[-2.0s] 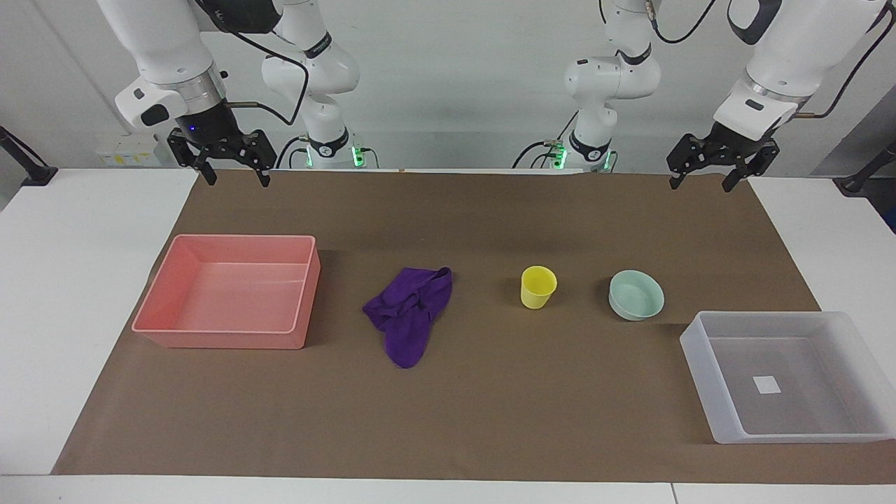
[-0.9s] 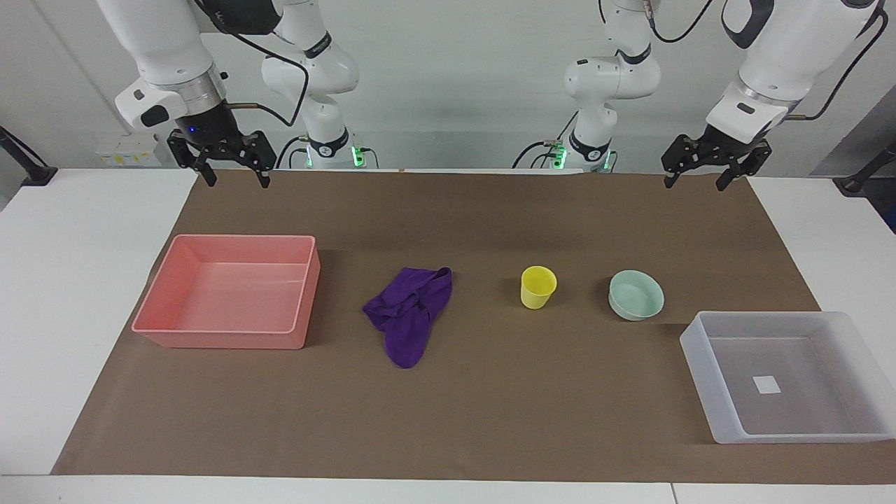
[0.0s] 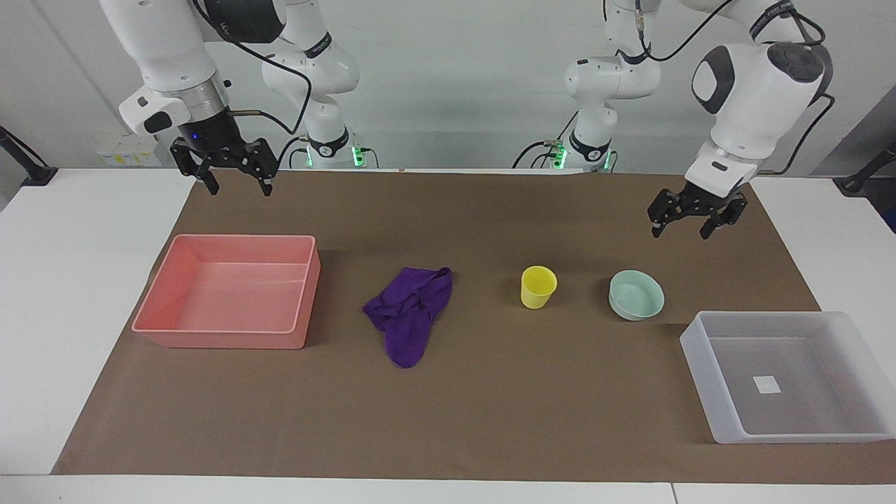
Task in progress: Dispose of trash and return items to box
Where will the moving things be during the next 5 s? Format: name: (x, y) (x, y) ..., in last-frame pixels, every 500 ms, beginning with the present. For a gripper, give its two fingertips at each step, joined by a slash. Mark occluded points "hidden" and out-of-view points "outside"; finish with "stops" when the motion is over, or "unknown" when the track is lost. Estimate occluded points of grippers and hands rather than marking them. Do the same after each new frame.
purple cloth: (409, 311) (409, 311) (409, 311) (409, 311) (409, 311) (408, 310) (403, 309) (370, 291) (300, 261) (242, 256) (227, 268)
mint green bowl: (636, 295) (636, 295) (635, 295) (646, 293) (699, 294) (745, 325) (783, 372) (785, 382) (777, 386) stops
robot's left gripper: (650, 265)/(692, 265) (646, 304)/(684, 303) (640, 305)/(660, 305) (663, 302)/(664, 302) (735, 300)/(736, 300) (793, 356)/(795, 356) (811, 377)/(812, 377) (802, 383)/(805, 382) (801, 377)/(839, 371) (714, 328)/(765, 330) (592, 296)/(635, 298)
robot's right gripper: (232, 201)/(282, 202) (299, 254)/(346, 255) (352, 291)/(396, 289) (382, 318)/(423, 314) (388, 321)/(426, 316) (394, 315)/(410, 313) (390, 303)/(393, 303) (352, 269)/(356, 269) (290, 243)/(295, 243) (231, 236)/(236, 236) (218, 260)/(222, 261)

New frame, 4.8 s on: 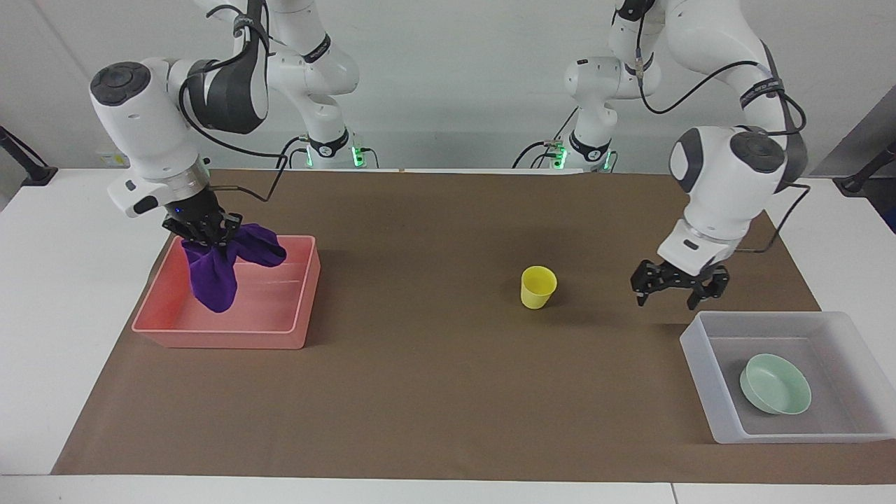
purple cloth: (225, 263) (228, 273) (237, 283) (249, 290) stops
yellow cup: (538, 287) (538, 287) (538, 287) (538, 288) (637, 288) (766, 328) (791, 361) (783, 373) stops
robot's left gripper: (646, 304)/(692, 307) (560, 292)/(601, 296) (535, 292)/(562, 295) (570, 293)/(572, 293) (694, 291)/(695, 291) (799, 328)/(801, 328) (812, 364)/(813, 363) (798, 372)/(806, 369) (790, 368)/(831, 361) (744, 333)/(793, 334) (653, 286)/(701, 291)
robot's right gripper: (217, 250)/(222, 250) (221, 269)/(225, 269) (238, 281)/(241, 281) (234, 285)/(248, 285) (223, 270)/(265, 272) (224, 242)/(268, 247) (203, 192)/(251, 197) (197, 181)/(245, 187) stops

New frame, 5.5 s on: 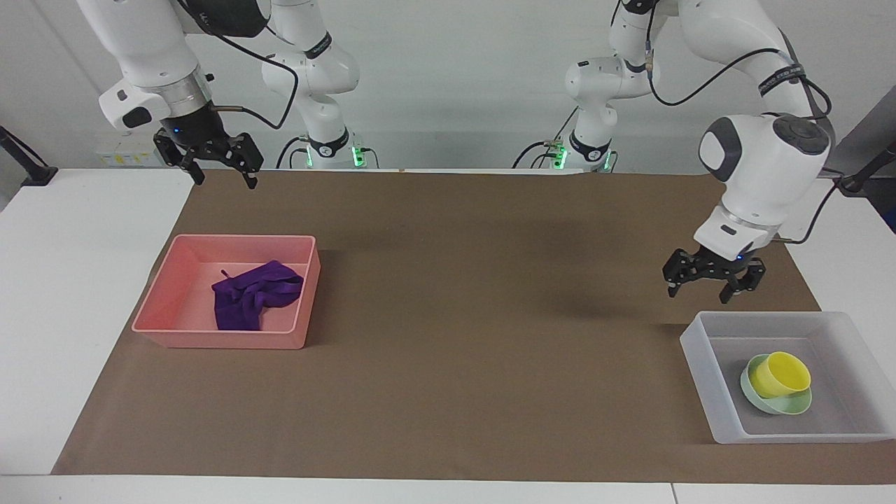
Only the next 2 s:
robot's left gripper: (620, 247)/(668, 251) (656, 212)/(706, 214) (656, 215)/(705, 217) (675, 215)/(724, 217) (674, 214)/(723, 217)

